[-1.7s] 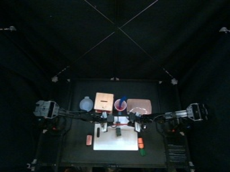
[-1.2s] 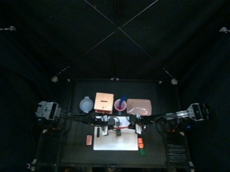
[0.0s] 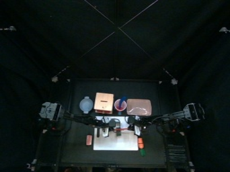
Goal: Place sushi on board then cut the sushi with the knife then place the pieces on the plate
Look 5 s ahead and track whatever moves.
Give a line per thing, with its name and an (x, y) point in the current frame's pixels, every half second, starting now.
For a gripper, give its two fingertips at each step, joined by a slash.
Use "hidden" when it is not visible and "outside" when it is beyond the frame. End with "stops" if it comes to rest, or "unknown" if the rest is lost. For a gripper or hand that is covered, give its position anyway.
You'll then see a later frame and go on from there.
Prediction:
red knife: (123, 129) (122, 131) (122, 132) (122, 132) (122, 133) (122, 133) (121, 134) (121, 135) (121, 138) (121, 138) (123, 132)
dark green sushi piece: (119, 135) (118, 136) (118, 136) (118, 137) (118, 137) (118, 137) (118, 137) (118, 137) (118, 139) stops
robot's left gripper: (113, 130)/(113, 133) (113, 130)/(113, 133) (113, 131)/(112, 133) (113, 129)/(113, 132) (112, 133)/(112, 136) (112, 134)/(112, 137) (112, 135)/(112, 137) (112, 135)/(112, 138) (112, 137)/(112, 139) (112, 137)/(112, 139) (114, 131)/(114, 134)
robot's right gripper: (129, 129)/(129, 129) (128, 131)/(128, 131) (128, 134)/(128, 133) (128, 132)/(128, 131) (129, 134)/(129, 134) (129, 136)/(129, 135) (129, 136)/(129, 135) (129, 137)/(129, 136) (128, 140)/(128, 139) (128, 140)/(127, 139) (129, 133)/(129, 133)

